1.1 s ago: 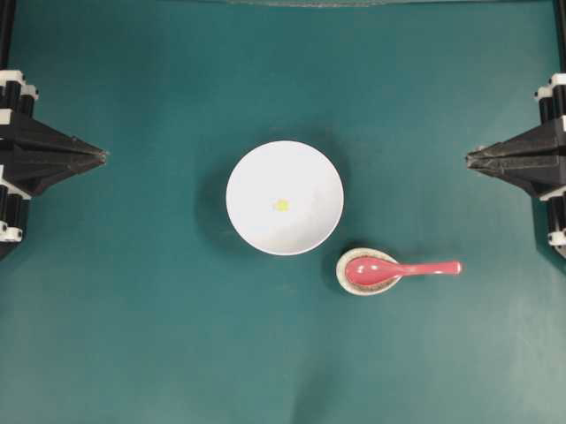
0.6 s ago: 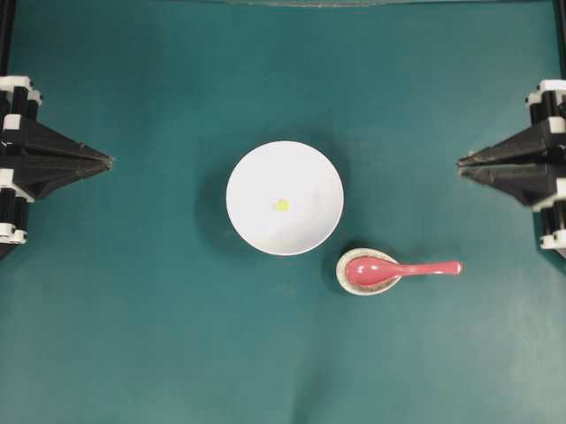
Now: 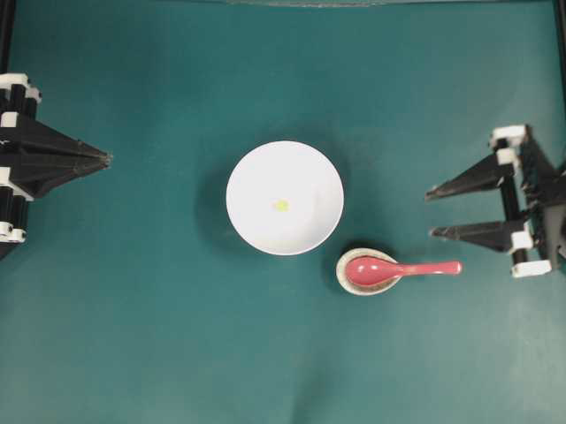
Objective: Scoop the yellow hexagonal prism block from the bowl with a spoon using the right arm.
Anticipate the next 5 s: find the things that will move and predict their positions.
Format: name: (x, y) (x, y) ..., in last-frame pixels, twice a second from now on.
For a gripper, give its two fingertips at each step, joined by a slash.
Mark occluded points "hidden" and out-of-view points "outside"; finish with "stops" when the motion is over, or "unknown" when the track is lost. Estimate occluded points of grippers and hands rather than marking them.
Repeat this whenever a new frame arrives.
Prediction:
red spoon: (398, 270) (398, 270) (398, 270) (398, 270) (398, 270) (397, 269) (393, 261) (373, 226) (342, 186) (328, 200) (324, 196)
robot's right gripper: (440, 244)/(431, 184) (430, 267)/(422, 214) (419, 292)/(412, 242) (414, 291)/(410, 243) (415, 291)/(410, 242) (412, 281)/(409, 252) (411, 276)/(408, 245) (389, 238)/(388, 205) (350, 192)/(353, 162) (337, 206)/(339, 178) (330, 204)/(333, 176)

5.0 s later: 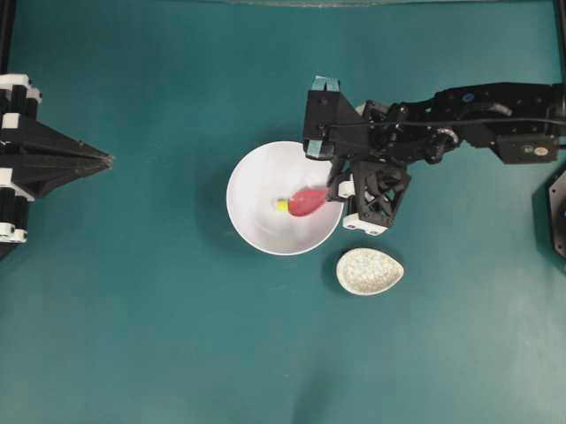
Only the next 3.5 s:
red spoon: (324, 196) (305, 192) (293, 192) (282, 179) (271, 166) (280, 159) (296, 153) (310, 148)
yellow hexagonal block: (282, 205) (262, 202) (249, 202) (241, 187) (233, 171) (244, 161) (259, 153) (272, 147)
robot's right gripper: (330, 204)/(333, 176) (309, 198)/(313, 170) (295, 198)/(298, 169) (287, 198)/(291, 169) (282, 184)/(286, 154) (306, 160)/(311, 124) (329, 163)/(333, 125) (329, 165)/(333, 128)

